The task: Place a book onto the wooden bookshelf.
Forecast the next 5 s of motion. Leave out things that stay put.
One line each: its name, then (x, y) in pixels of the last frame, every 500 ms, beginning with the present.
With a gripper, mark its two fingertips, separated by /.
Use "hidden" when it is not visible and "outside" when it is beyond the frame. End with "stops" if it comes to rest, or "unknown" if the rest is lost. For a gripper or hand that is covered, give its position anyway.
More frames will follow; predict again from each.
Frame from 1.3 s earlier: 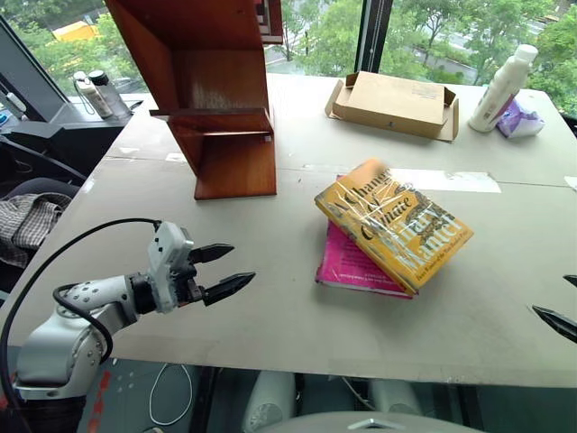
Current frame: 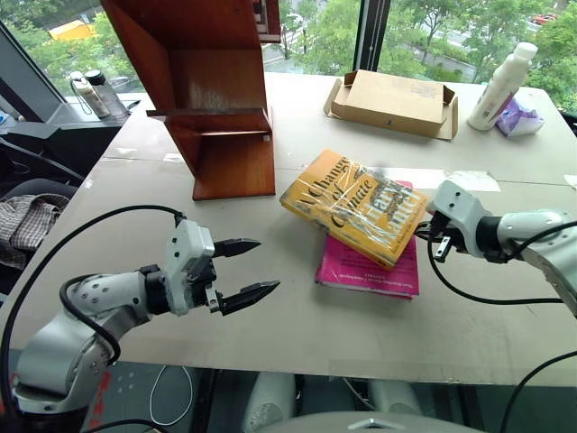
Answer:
yellow book: (357, 206) (353, 205) (353, 205) (357, 205) (364, 148) (349, 68) (292, 78) (235, 89) (212, 94) stops
left gripper: (261, 243)/(280, 282) (280, 238)/(287, 250) (308, 230)/(311, 213) (326, 217)/(331, 199) (345, 155)/(349, 148) (343, 67)/(349, 65) (307, 71)/(316, 76) (271, 75)/(282, 86) (259, 73)/(273, 91) (284, 99)/(303, 127) (325, 169)/(348, 200)
right gripper: (402, 228)/(399, 230) (442, 226)/(426, 257) (471, 228)/(450, 277) (472, 232)/(451, 284) (493, 206)/(464, 250) (510, 175)/(475, 211) (503, 154)/(470, 194) (497, 134)/(464, 177) (493, 125)/(462, 169) (500, 132)/(470, 175) (509, 165)/(480, 204)

